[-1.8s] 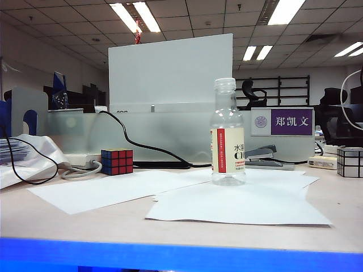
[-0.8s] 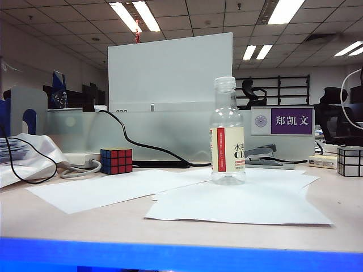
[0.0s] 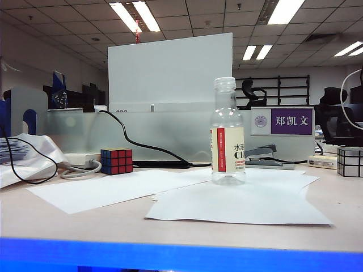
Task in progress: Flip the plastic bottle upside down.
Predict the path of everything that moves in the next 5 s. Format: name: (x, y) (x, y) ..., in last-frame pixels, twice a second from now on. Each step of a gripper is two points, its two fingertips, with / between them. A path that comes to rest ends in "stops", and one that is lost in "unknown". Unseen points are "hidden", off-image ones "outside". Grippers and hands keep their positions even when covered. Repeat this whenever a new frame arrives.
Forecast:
clear plastic bottle: (228, 133) (228, 133) (228, 133) (228, 133) (227, 133) (221, 130) hidden hidden hidden hidden hidden
robot's right gripper: outside (235, 72)/(271, 74) (225, 75)/(257, 81) (211, 84)/(242, 92) (204, 91)/(233, 97) (211, 86)/(222, 91) outside outside outside outside outside

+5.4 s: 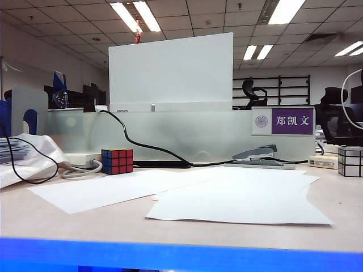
clear plastic bottle: hidden hidden hidden hidden hidden hidden hidden (144, 82) (147, 103) (149, 122) (150, 126)
robot's left gripper: outside outside outside outside outside outside (124, 0)/outside (151, 74)/(158, 68) (155, 117)/(162, 114) (154, 110)/(162, 107) (155, 118)/(163, 115)

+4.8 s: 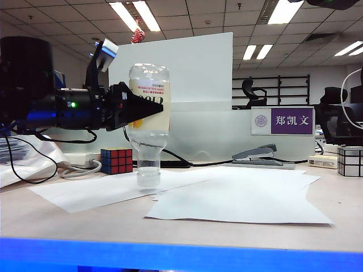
robot's left gripper: (155, 112)/(162, 109) (153, 118)/(164, 114) (153, 111)/(169, 99) (152, 94)/(168, 82) (153, 46)/(168, 30) outside stops

